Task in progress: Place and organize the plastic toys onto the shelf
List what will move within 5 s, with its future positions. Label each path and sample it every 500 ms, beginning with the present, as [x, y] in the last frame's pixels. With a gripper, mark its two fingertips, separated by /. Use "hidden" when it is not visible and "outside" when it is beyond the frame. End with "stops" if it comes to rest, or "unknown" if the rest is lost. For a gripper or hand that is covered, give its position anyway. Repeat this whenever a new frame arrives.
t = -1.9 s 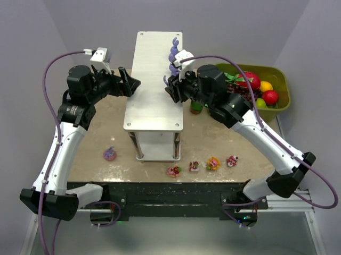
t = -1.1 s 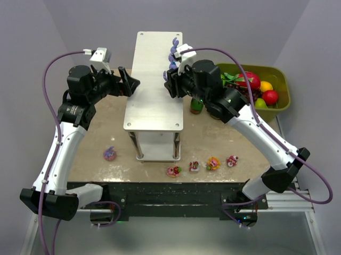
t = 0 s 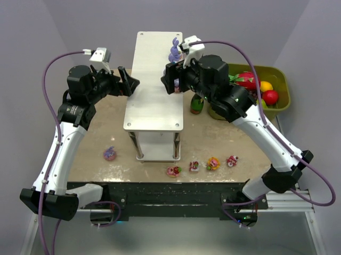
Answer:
purple bunny on round pink base: [110, 154] [110, 154] [110, 154] [109, 155] [109, 155] [108, 153] [108, 144] [106, 140] [105, 141] [105, 140] [104, 133]
robot's left gripper: [120, 78]/[139, 81] [102, 94]/[122, 89] [104, 140]/[120, 130] [108, 156]/[122, 147] [104, 156]/[119, 146] [105, 154]/[114, 147] [111, 152]/[112, 152] [108, 136]/[108, 136] [98, 142]/[112, 132] [98, 138]/[108, 131] [102, 131]/[104, 130]
robot's right gripper: [162, 78]/[180, 70] [188, 67]/[209, 66] [201, 77]/[220, 78] [205, 81]/[224, 82] [205, 82]/[223, 83] [205, 81]/[224, 83] [206, 81]/[224, 83] [206, 80]/[225, 81] [206, 80]/[225, 81] [209, 81]/[228, 82] [211, 78]/[230, 79]

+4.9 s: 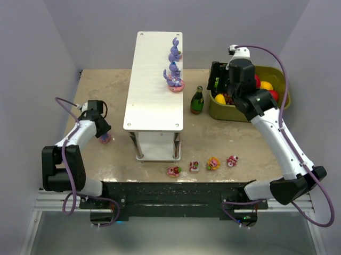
purple bunny on round pink base: [104, 137] [102, 116] [110, 93] [135, 91] [152, 99] [155, 101] [154, 101] stops
robot's left gripper: [101, 133]/[105, 130] [101, 124]/[103, 123] [94, 84]/[97, 83] [126, 78]/[129, 79] [155, 94]/[157, 96] [149, 92]/[159, 99] [137, 81]/[154, 89] [124, 73]/[141, 75] [143, 84]/[152, 84] [150, 89]/[152, 90] [150, 97]/[150, 97]
robot's right gripper: [210, 79]/[230, 80] [211, 78]/[230, 79] [209, 74]/[228, 75] [205, 73]/[224, 74] [206, 74]/[225, 75] [206, 74]/[225, 75] [200, 71]/[218, 70] [171, 85]/[188, 76] [153, 107]/[168, 100] [146, 106]/[159, 102] [148, 101]/[160, 99]

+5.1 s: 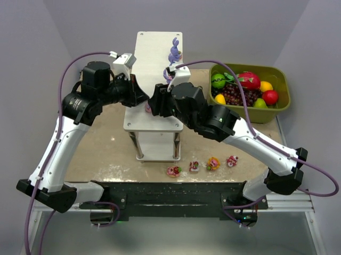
purple bunny on round pink base: [153, 104] [159, 104] [171, 103] stops
robot's left gripper: [149, 97]/[149, 97] [147, 96]/[148, 96] [146, 96]/[148, 96] [146, 96]/[148, 96] [146, 96]/[148, 96] [145, 96]/[149, 96] [141, 93]/[149, 94] [127, 81]/[141, 83] [118, 77]/[140, 79] [122, 77]/[143, 78] [125, 76]/[146, 76]
robot's right gripper: [149, 101]/[160, 99] [158, 97]/[167, 95] [169, 96]/[177, 94] [171, 99]/[179, 96] [169, 99]/[179, 96] [168, 99]/[184, 94] [196, 88]/[216, 87] [210, 108]/[227, 111] [200, 128]/[219, 129] [197, 139]/[213, 137] [192, 159]/[203, 157]

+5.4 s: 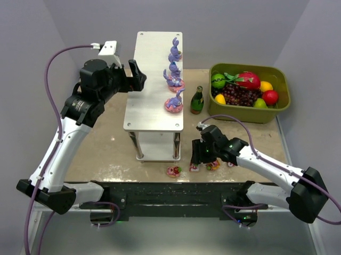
small pink and white cake toy: [194, 166] [194, 166] [196, 158] [201, 148] [201, 148] [200, 148] hidden hidden hidden hidden hidden
robot's right gripper: [191, 162]/[199, 160] [193, 164]/[198, 163] [196, 153]/[198, 152] [198, 146]/[204, 143] [198, 142]/[205, 140] [195, 148]/[195, 148] [194, 151]/[194, 150] [198, 151]/[198, 151] [203, 153]/[203, 153] [209, 152]/[210, 152] [212, 148]/[212, 148]

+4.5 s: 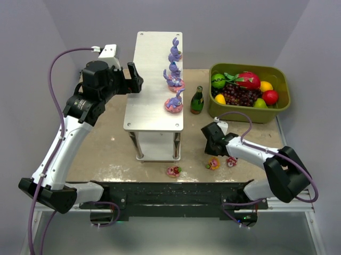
small pink and white cake toy: hidden hidden hidden [213, 142] [212, 141] [209, 133] [192, 129] [182, 133] [176, 139] [174, 140] [173, 140]
robot's left gripper: [121, 79]/[142, 79] [121, 79]/[142, 79] [122, 79]/[142, 80] [122, 79]/[142, 80] [121, 79]/[142, 80] [121, 79]/[141, 79] [119, 79]/[140, 79] [117, 78]/[138, 78] [116, 78]/[137, 78] [114, 78]/[136, 78] [113, 79]/[134, 79]
robot's right gripper: [210, 152]/[210, 152] [212, 148]/[213, 148] [208, 144]/[220, 147] [206, 138]/[219, 142] [210, 136]/[218, 138] [208, 129]/[214, 129] [189, 124]/[195, 122] [174, 133]/[178, 129] [172, 141]/[175, 136] [173, 143]/[174, 137] [171, 142]/[171, 136]

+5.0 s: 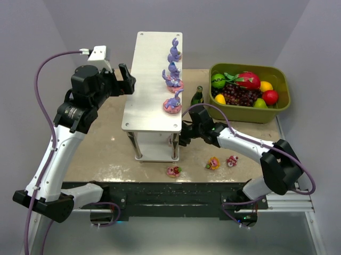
robot's right gripper: [171, 143]/[171, 136] [170, 144]/[170, 136] [169, 141]/[171, 133] [169, 137]/[171, 129] [169, 139]/[172, 128] [169, 139]/[175, 124] [174, 139]/[181, 124] [187, 140]/[200, 126] [198, 130]/[215, 132] [208, 146]/[222, 158] [207, 152]/[218, 167]

